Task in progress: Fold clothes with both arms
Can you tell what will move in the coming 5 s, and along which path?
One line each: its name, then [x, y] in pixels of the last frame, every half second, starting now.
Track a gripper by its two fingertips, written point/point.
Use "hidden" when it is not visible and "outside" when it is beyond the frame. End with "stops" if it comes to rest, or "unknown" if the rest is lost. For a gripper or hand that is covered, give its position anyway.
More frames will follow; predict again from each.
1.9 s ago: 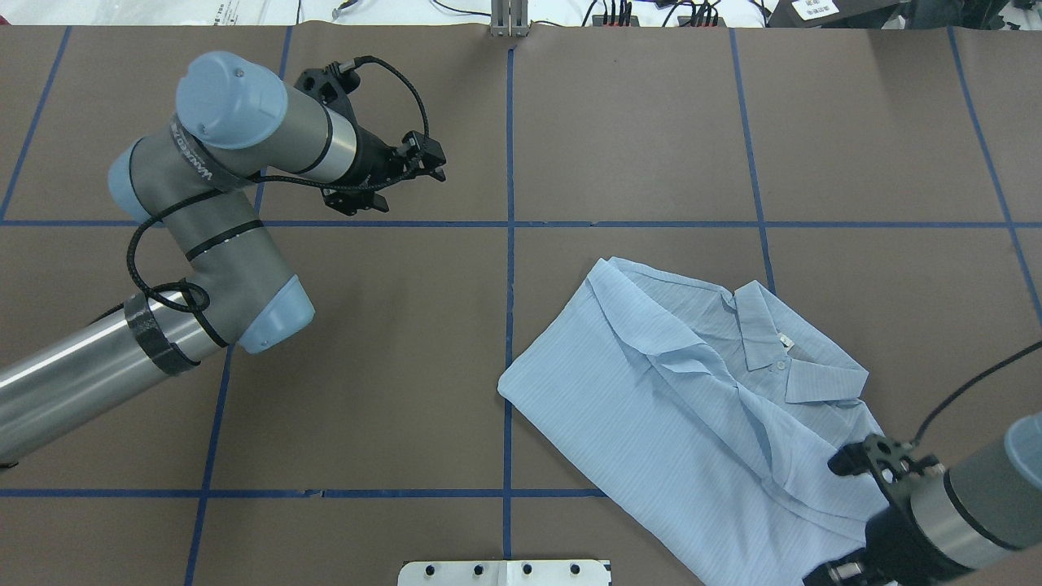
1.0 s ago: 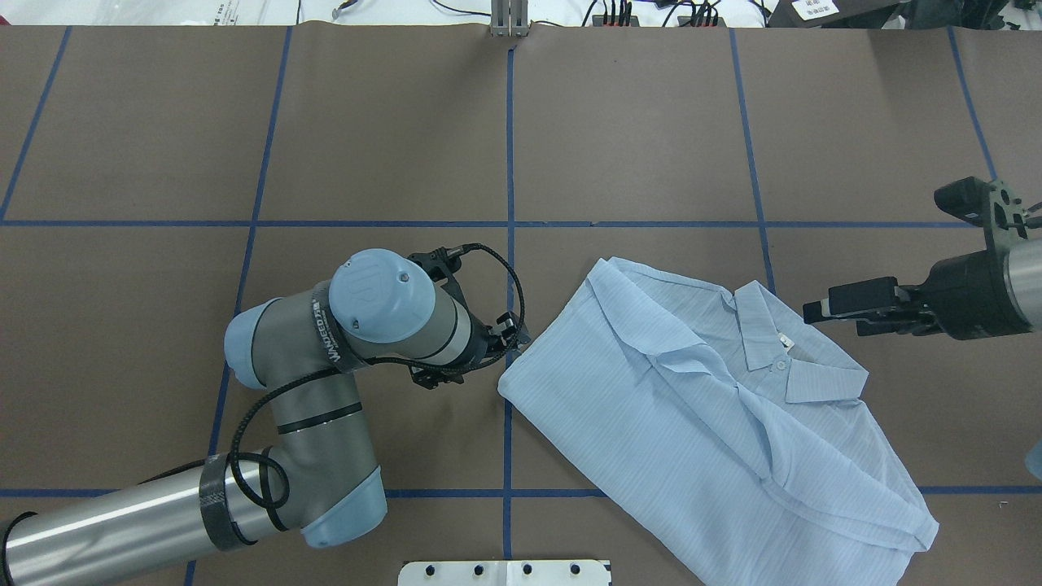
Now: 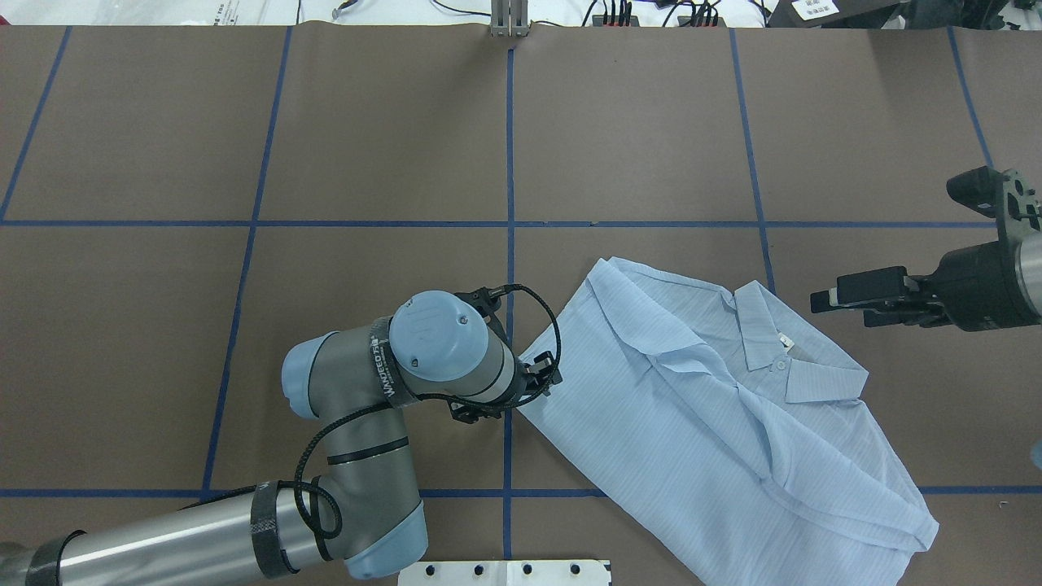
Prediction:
light blue shirt: [725, 423] [725, 423] [721, 421] [672, 399] [590, 354] [542, 291] stops
robot's left gripper: [499, 409]/[545, 389] [512, 406]/[539, 394] [533, 391]/[533, 391] [495, 307]/[495, 306] [438, 214]/[438, 214] [432, 136]/[433, 136] [426, 122]/[446, 115] [382, 113]/[433, 98] [329, 144]/[385, 131] [330, 189]/[388, 176] [337, 207]/[394, 195]
robot's right gripper: [812, 304]/[862, 317] [816, 303]/[865, 316] [820, 300]/[870, 314] [818, 297]/[868, 312] [809, 286]/[859, 301] [807, 284]/[857, 299] [796, 279]/[846, 293] [731, 285]/[784, 295] [621, 323]/[683, 321] [556, 381]/[618, 361] [538, 423]/[597, 397]

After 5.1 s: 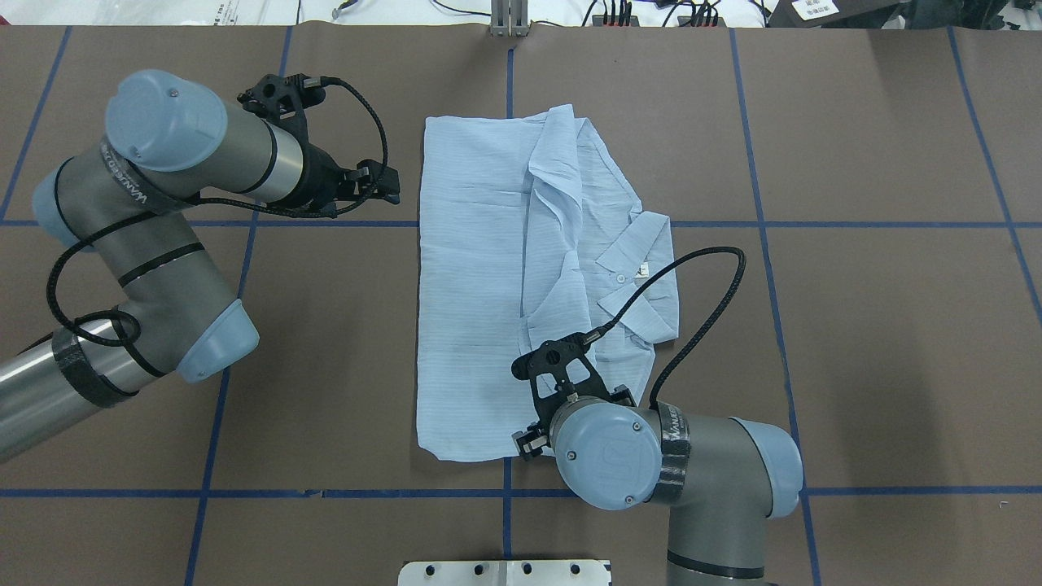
robot's left gripper: [338, 210]/[395, 197] [338, 214]/[394, 202] [338, 215]/[395, 203] [341, 217]/[398, 205] [351, 224]/[408, 211] [356, 225]/[412, 212] [353, 226]/[409, 215] stops
robot's right gripper: [538, 428]/[597, 401] [545, 436]/[602, 408] [551, 438]/[607, 410] [560, 427]/[615, 400] [598, 395]/[653, 367] [679, 378]/[735, 347] [612, 348]/[669, 317] [566, 357]/[622, 324] [544, 388]/[592, 358] [533, 389]/[569, 366] [548, 378]/[554, 374]

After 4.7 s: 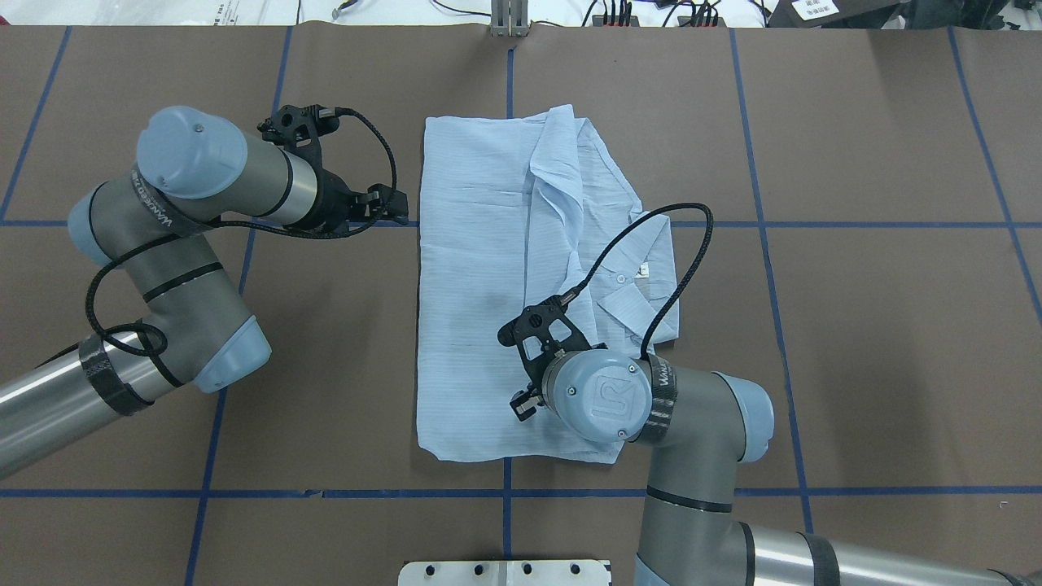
robot's left gripper: [350, 229]/[404, 218] [350, 230]/[404, 220] [350, 231]/[404, 220] [356, 232]/[410, 221] [357, 232]/[411, 221] [358, 231]/[412, 220] [362, 220]/[417, 209] [368, 212]/[423, 200] [360, 214]/[415, 202] [355, 217]/[410, 206] [351, 219]/[406, 209]
robot's right gripper: [537, 387]/[565, 368] [552, 374]/[552, 374] [576, 354]/[576, 354] [658, 347]/[663, 344] [676, 329]/[719, 308] [607, 281]/[664, 257] [564, 264]/[619, 241] [567, 256]/[620, 233] [557, 240]/[610, 218] [567, 219]/[618, 196] [576, 220]/[626, 196]

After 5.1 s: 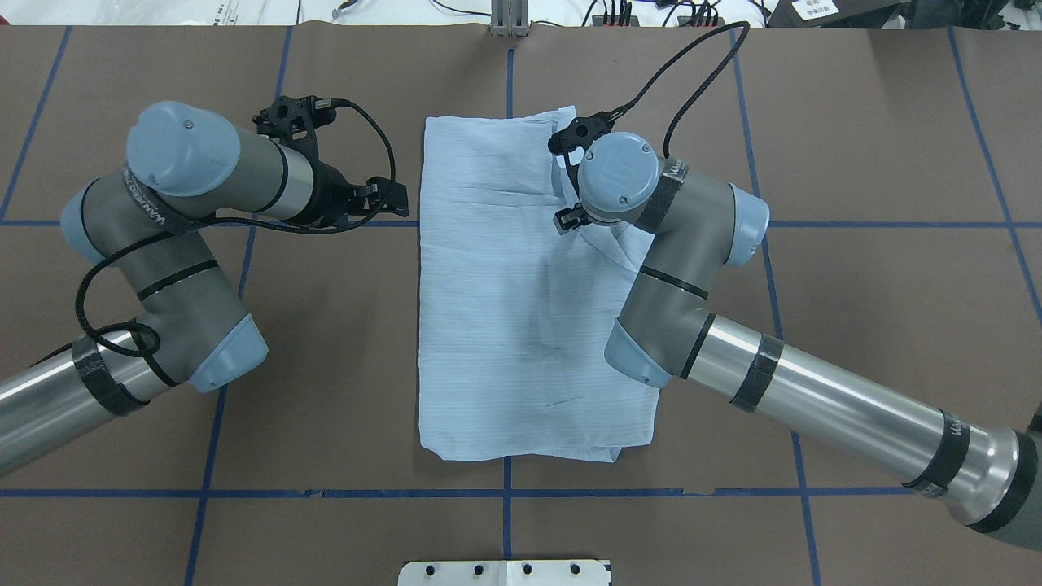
robot's left gripper: [350, 220]/[405, 210] [351, 221]/[406, 210] [357, 219]/[412, 208] [364, 223]/[419, 211] [382, 286]/[438, 267] [406, 415]/[467, 394] [412, 456]/[466, 437] [426, 443]/[451, 434] [437, 438]/[443, 436] [443, 434]/[443, 434] [443, 431]/[444, 431]
robot's right gripper: [577, 222]/[628, 198] [598, 213]/[648, 187] [664, 177]/[714, 150] [671, 174]/[722, 149] [688, 231]/[744, 219] [679, 315]/[740, 314] [661, 348]/[724, 350] [660, 349]/[723, 351] [657, 353]/[720, 356] [614, 394]/[676, 408] [580, 429]/[639, 459]

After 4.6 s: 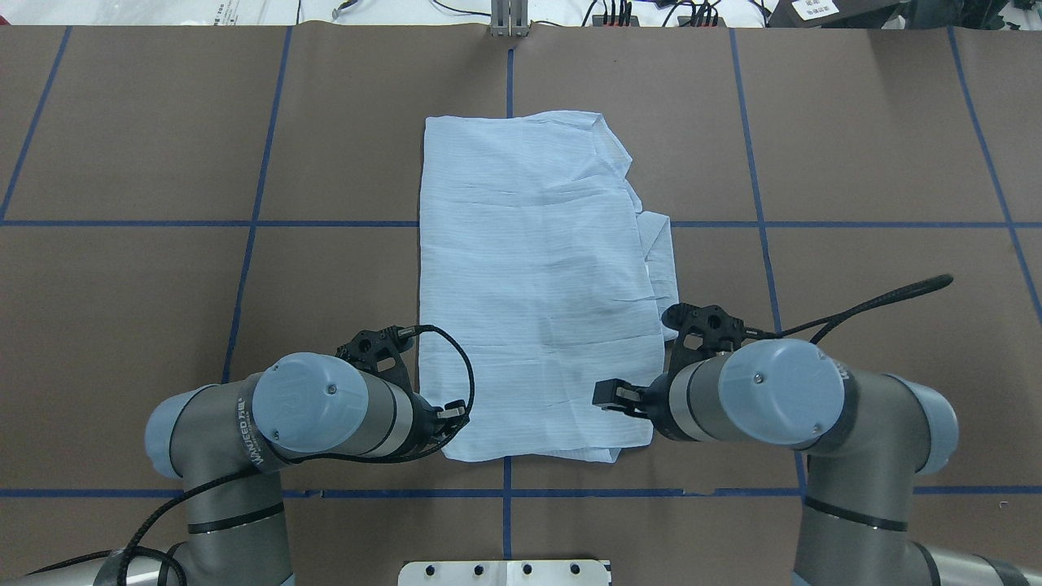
light blue shirt: [541, 288] [541, 288] [541, 288] [541, 288] [541, 288] [541, 288] [541, 288] [541, 289] [539, 292] [535, 346] [530, 392]
robot's left gripper: [443, 434]/[444, 434] [443, 431]/[443, 431] [443, 430]/[444, 429] [442, 428]/[443, 428] [443, 429]/[444, 428] [442, 428]/[443, 428] [441, 426]/[442, 426] [441, 424]/[442, 423] [439, 427]/[440, 427] [414, 468]/[415, 468] [397, 530]/[398, 529]
robot's right gripper: [607, 402]/[669, 418] [578, 431]/[637, 462] [580, 432]/[637, 465] [559, 428]/[615, 461] [564, 422]/[619, 455] [571, 427]/[623, 457] [586, 438]/[605, 449] [586, 442]/[588, 443] [576, 446]/[577, 447] [566, 494]/[569, 495] [581, 550]/[584, 551]

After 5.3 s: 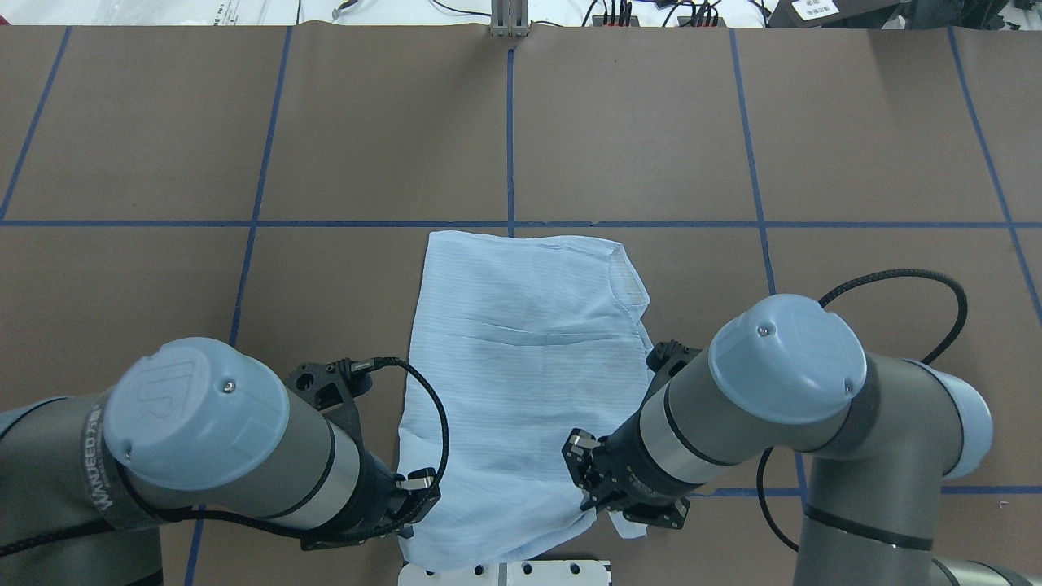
light blue shirt: [527, 404] [534, 377] [541, 351] [540, 335] [538, 327] stops
robot's left gripper: [405, 528]/[406, 527] [422, 427]/[423, 426] [426, 320]/[427, 320] [433, 276]/[434, 276] [438, 251]/[439, 251] [441, 249]/[441, 248] [424, 249]/[456, 234] [384, 237]/[440, 212] [351, 234]/[408, 212] [339, 230]/[396, 207] [336, 224]/[393, 201]
robot's right gripper: [586, 509]/[589, 511] [595, 409]/[597, 411] [594, 330]/[596, 331] [586, 275]/[588, 276] [576, 253]/[578, 254] [575, 253]/[578, 255] [566, 252]/[599, 268] [545, 253]/[603, 276] [518, 276]/[578, 283] [503, 256]/[560, 256] [512, 200]/[567, 200]

